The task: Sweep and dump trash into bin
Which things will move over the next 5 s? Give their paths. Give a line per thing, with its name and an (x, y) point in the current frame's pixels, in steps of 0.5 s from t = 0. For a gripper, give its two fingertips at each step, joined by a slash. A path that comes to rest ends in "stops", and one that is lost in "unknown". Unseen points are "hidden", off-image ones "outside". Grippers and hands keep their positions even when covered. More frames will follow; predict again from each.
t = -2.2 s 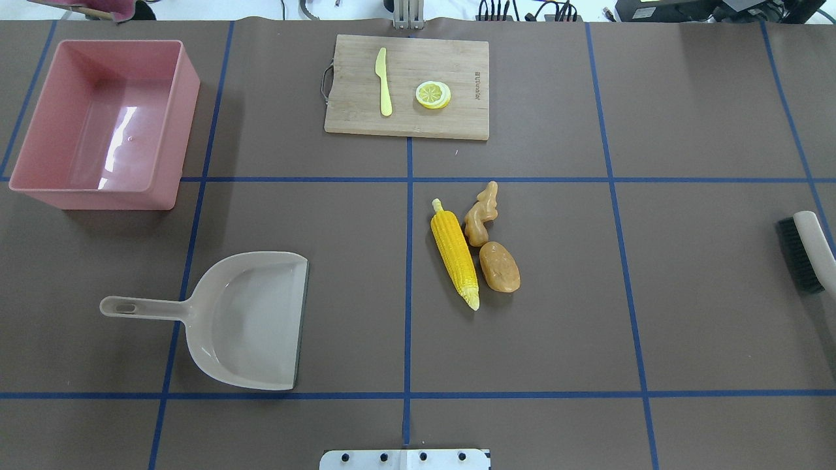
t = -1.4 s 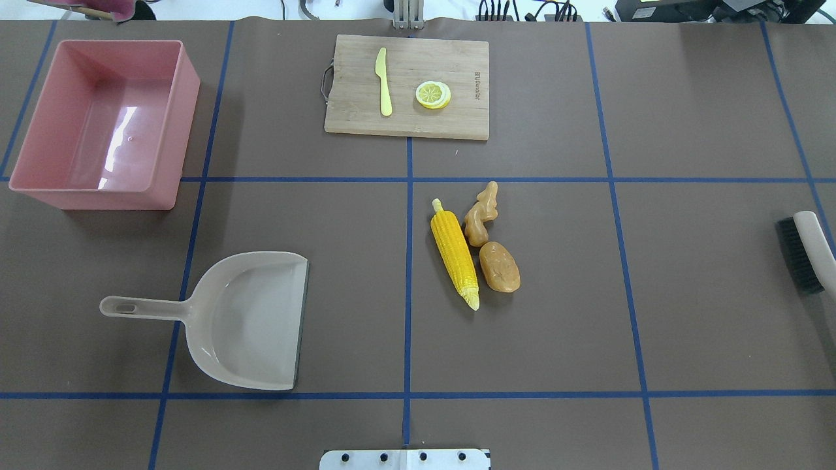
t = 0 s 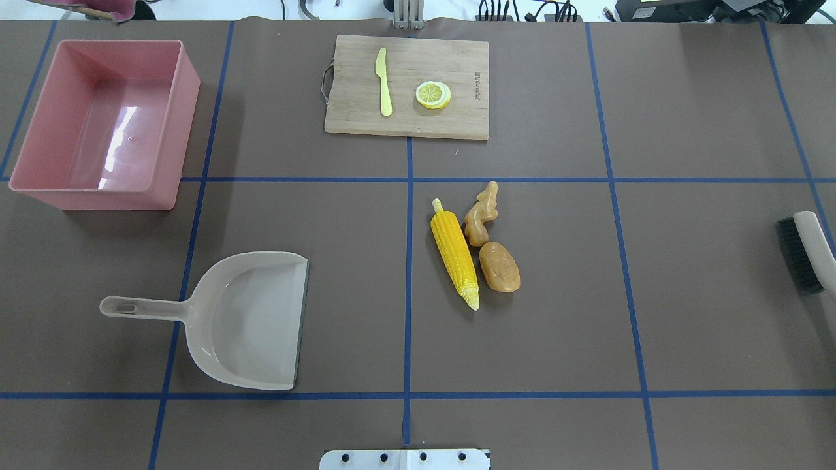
white brush with black bristles: (818, 272) (818, 272) (818, 272) (818, 272) (819, 270) (824, 261) (833, 229) (833, 205) (833, 187) (807, 185) (761, 195)
robot's left gripper: outside outside outside outside outside (48, 217)/(75, 270) (86, 225)/(89, 285) (116, 252)/(111, 309) (140, 267)/(133, 322) (154, 268)/(147, 319) (168, 278)/(160, 329)
robot's right gripper: outside outside outside outside outside outside outside outside outside (827, 249)/outside (784, 242)/(796, 247)

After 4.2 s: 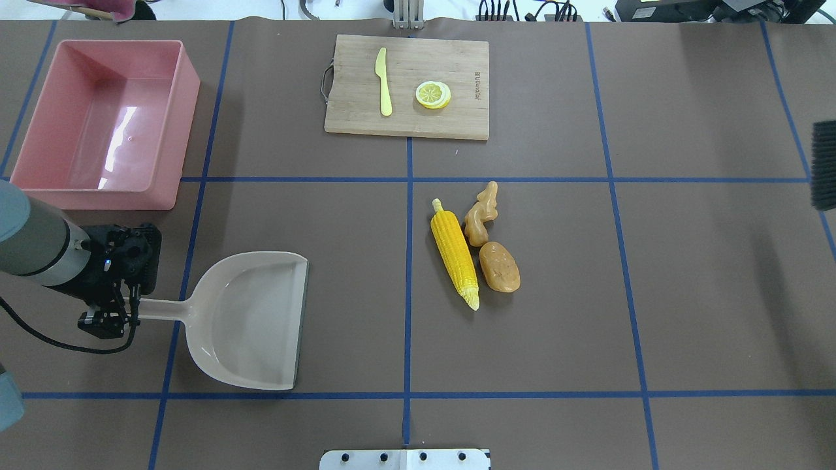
beige dustpan: (230, 319) (230, 319) (230, 319) (230, 319) (229, 319) (229, 320) (224, 309) (247, 282) (293, 254) (334, 241) (361, 237)
white brush with black bristles: (833, 180) (788, 189) (742, 198) (696, 209) (647, 223) (599, 238) (563, 249) (555, 249) (540, 249) (527, 255) (511, 257)
ginger root: (481, 214) (481, 214) (481, 214) (481, 214) (481, 214) (481, 214) (481, 214) (481, 214) (480, 214) (472, 216) (460, 219)
brown potato: (499, 266) (499, 266) (499, 266) (499, 266) (499, 266) (499, 266) (499, 266) (499, 266) (498, 267) (491, 270) (481, 273)
robot's left gripper: (146, 268)/(139, 321) (161, 271)/(154, 322) (169, 282)/(161, 332) (160, 289)/(151, 340) (148, 295)/(138, 345) (149, 316)/(146, 332) (139, 315)/(139, 316) (161, 288)/(161, 288) (221, 253)/(221, 254) (269, 235)/(269, 235) (290, 235)/(290, 235)
robot's right gripper: outside (815, 244)/(827, 250) (762, 251)/(773, 256) (713, 291)/(723, 293) (655, 316)/(666, 316) (615, 307)/(626, 307) (588, 312)/(599, 311) (581, 310)/(592, 308) (562, 310)/(572, 308) (553, 315)/(563, 314) (537, 317)/(548, 315)

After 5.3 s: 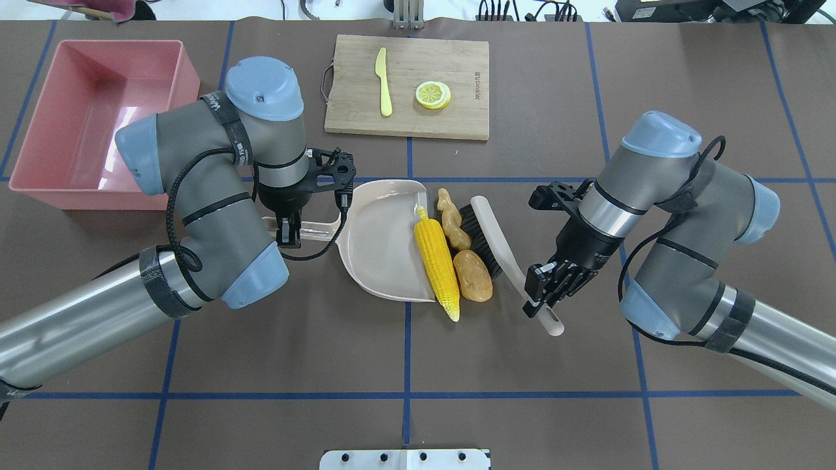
beige dustpan: (368, 239) (369, 241) (370, 243) (371, 248) (369, 247) (372, 237) (375, 227) (355, 206) (230, 136) (109, 92) (28, 81)
white brush with black bristles: (500, 256) (476, 258) (453, 259) (442, 254) (455, 241) (510, 191) (565, 142) (623, 102) (687, 106) (742, 153) (787, 215)
yellow corn cob: (438, 264) (416, 268) (395, 272) (381, 276) (380, 276) (384, 267) (388, 257) (371, 236) (256, 168) (137, 122) (48, 110)
ginger root: (452, 221) (431, 226) (410, 231) (396, 231) (399, 230) (399, 219) (399, 208) (377, 186) (254, 120) (132, 77) (46, 67)
brown potato: (473, 275) (453, 278) (433, 281) (416, 284) (415, 283) (421, 270) (427, 256) (411, 231) (300, 158) (186, 109) (99, 91)
robot's left gripper: (294, 238)/(294, 238) (294, 240)/(294, 240) (295, 244)/(295, 245) (298, 247)/(298, 248) (296, 249)/(296, 249) (297, 248)/(297, 249) (310, 245)/(310, 245) (289, 243)/(289, 244) (165, 189)/(166, 189) (26, 147)/(26, 147) outside
robot's right gripper: (527, 316)/(537, 314) (500, 320)/(512, 318) (470, 322)/(482, 320) (461, 321)/(473, 319) (465, 304)/(478, 303) (482, 273)/(495, 273) (542, 206)/(554, 210) (623, 161)/(634, 167) (681, 166)/(692, 171) (748, 217)/(758, 218) (808, 290)/(822, 290)

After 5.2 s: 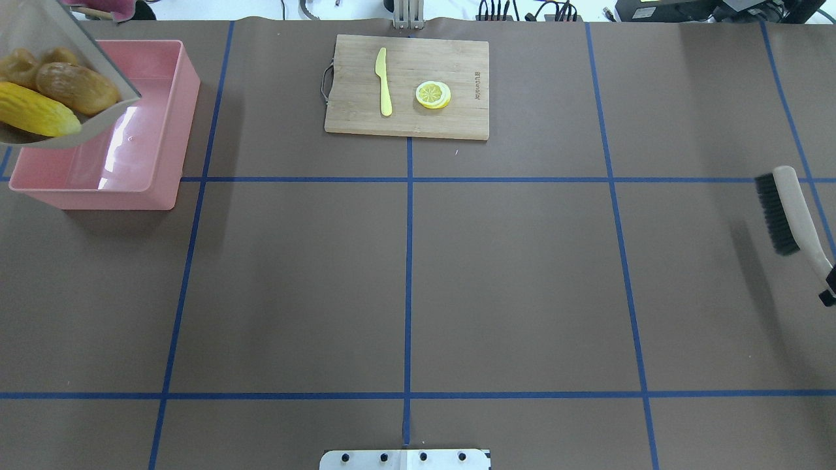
beige dustpan: (8, 81) hidden hidden hidden (3, 84) (7, 98) (8, 90) hidden hidden hidden hidden
white brush with black bristles: (798, 234) (832, 276) (835, 269) (833, 282) (816, 287) (798, 285) (788, 282) stops
yellow corn cob: (26, 110) hidden hidden hidden (1, 115) (7, 126) (55, 106) (96, 107) (132, 117) stops
ginger root: (26, 67) hidden hidden hidden (7, 76) (24, 84) (85, 94) (118, 99) (138, 101) stops
brown potato: (77, 87) (7, 98) (0, 108) (0, 93) (23, 102) (43, 124) (118, 130) (147, 128) (159, 126) stops
robot's right gripper: (832, 314)/outside outside outside outside outside (825, 359)/outside (810, 352)/(824, 351) (796, 346)/(833, 343) (804, 318)/outside outside outside

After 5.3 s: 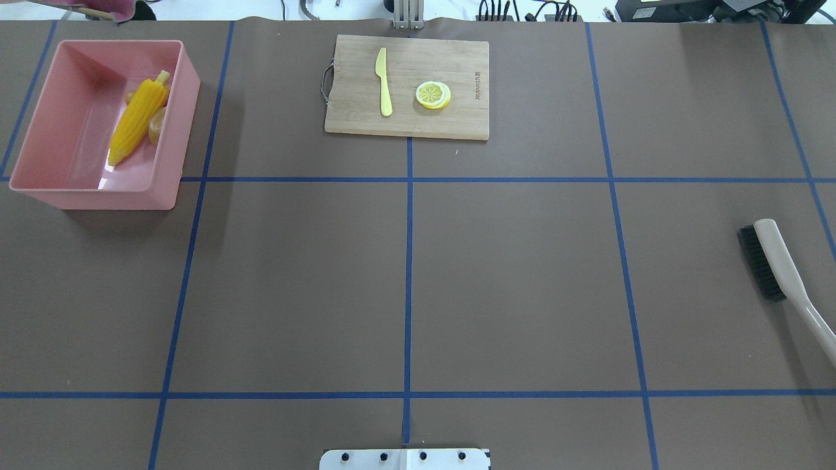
beige dustpan: hidden (136, 18) (242, 114) (301, 196) (310, 237) (312, 242) stops
robot's left gripper: outside (68, 63)/(68, 63) (183, 155)/(183, 156) (221, 227)/(221, 228) (231, 254)/(231, 254) (234, 257)/(234, 257) (232, 237)/(231, 263) (221, 203)/(224, 247) (173, 162)/(202, 199) (25, 106)/(80, 126) outside

